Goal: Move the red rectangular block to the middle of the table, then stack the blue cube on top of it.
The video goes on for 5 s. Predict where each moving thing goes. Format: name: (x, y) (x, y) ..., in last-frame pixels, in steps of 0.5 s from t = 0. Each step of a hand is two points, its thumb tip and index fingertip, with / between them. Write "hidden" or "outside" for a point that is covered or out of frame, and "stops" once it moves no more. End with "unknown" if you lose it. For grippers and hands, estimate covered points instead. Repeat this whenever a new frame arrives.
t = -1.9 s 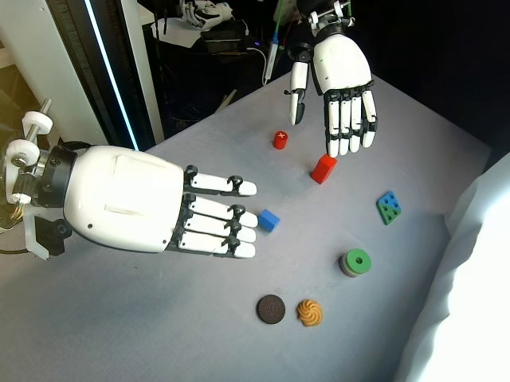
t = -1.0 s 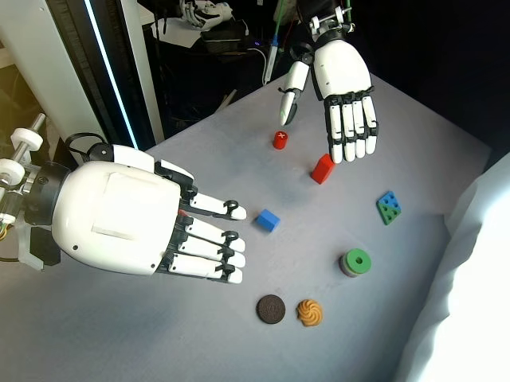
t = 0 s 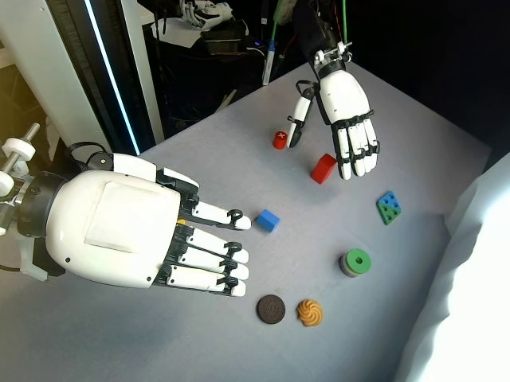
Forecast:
left robot hand: (198, 188)/(250, 224) (198, 186)/(249, 222) (198, 185)/(249, 220) (198, 184)/(247, 220) (198, 184)/(246, 219) (197, 184)/(245, 219) (197, 184)/(244, 219) (196, 184)/(244, 218) (196, 182)/(243, 216) stops
right robot hand: (289, 147)/(346, 179) (297, 155)/(343, 187) (300, 161)/(340, 191) (298, 163)/(337, 192) (301, 165)/(339, 192) (301, 166)/(340, 192) (300, 165)/(337, 191) (303, 165)/(330, 186) (305, 164)/(325, 182) (308, 165)/(324, 180) (304, 169)/(322, 186)

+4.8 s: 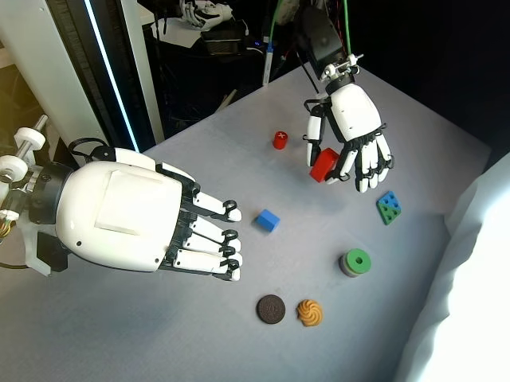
red rectangular block: (324, 165) (310, 174) (295, 183) (299, 190) stops
left robot hand: (194, 182)/(241, 216) (195, 182)/(241, 215) (196, 181)/(241, 215) (196, 181)/(240, 215) (196, 181)/(239, 215) (195, 181)/(239, 216) (189, 182)/(241, 217) (193, 187)/(254, 219) (225, 196)/(280, 222) (257, 205)/(306, 224) (259, 206)/(316, 241)
right robot hand: (310, 166)/(328, 182) (296, 174)/(313, 191) (282, 183)/(299, 200) (285, 190)/(302, 207) (286, 191)/(303, 208) (286, 191)/(306, 210) (282, 193)/(317, 218) (283, 187)/(335, 211) (298, 166)/(359, 183) (313, 145)/(383, 154) (315, 141)/(384, 146)

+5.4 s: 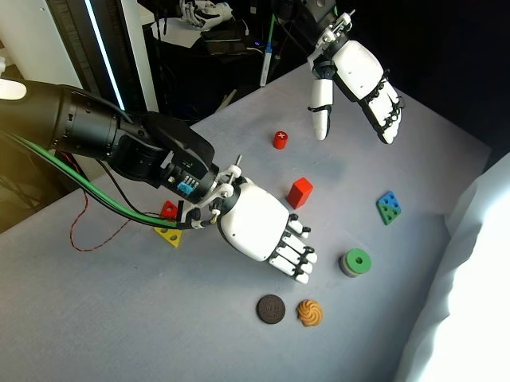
left robot hand: (258, 208)/(306, 236) (260, 212)/(297, 236) (261, 212)/(291, 233) (262, 213)/(285, 229) (270, 207)/(291, 221) (283, 197)/(304, 209) (294, 184)/(316, 194) (305, 172)/(328, 180) (312, 163)/(336, 169) (305, 167)/(329, 173) (301, 169)/(324, 175)
right robot hand: (321, 140)/(388, 143) (326, 138)/(390, 143) (329, 138)/(391, 142) (331, 137)/(393, 141) (333, 137)/(394, 141) (335, 137)/(394, 140) (336, 137)/(394, 140) (338, 136)/(395, 139) stops

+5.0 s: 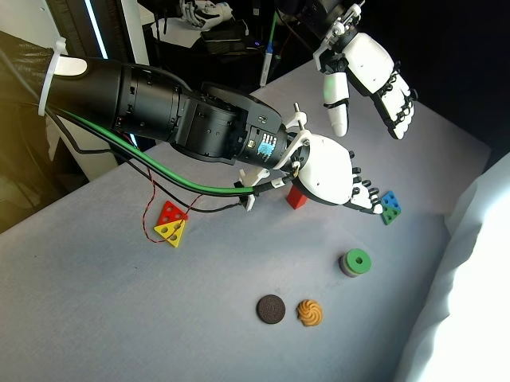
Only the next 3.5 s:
left robot hand: (301, 169)/(324, 175) (298, 171)/(320, 177) (296, 174)/(320, 180) (298, 173)/(335, 180) (300, 173)/(351, 180) (301, 172)/(367, 181) (250, 187)/(332, 205) (199, 202)/(296, 228)

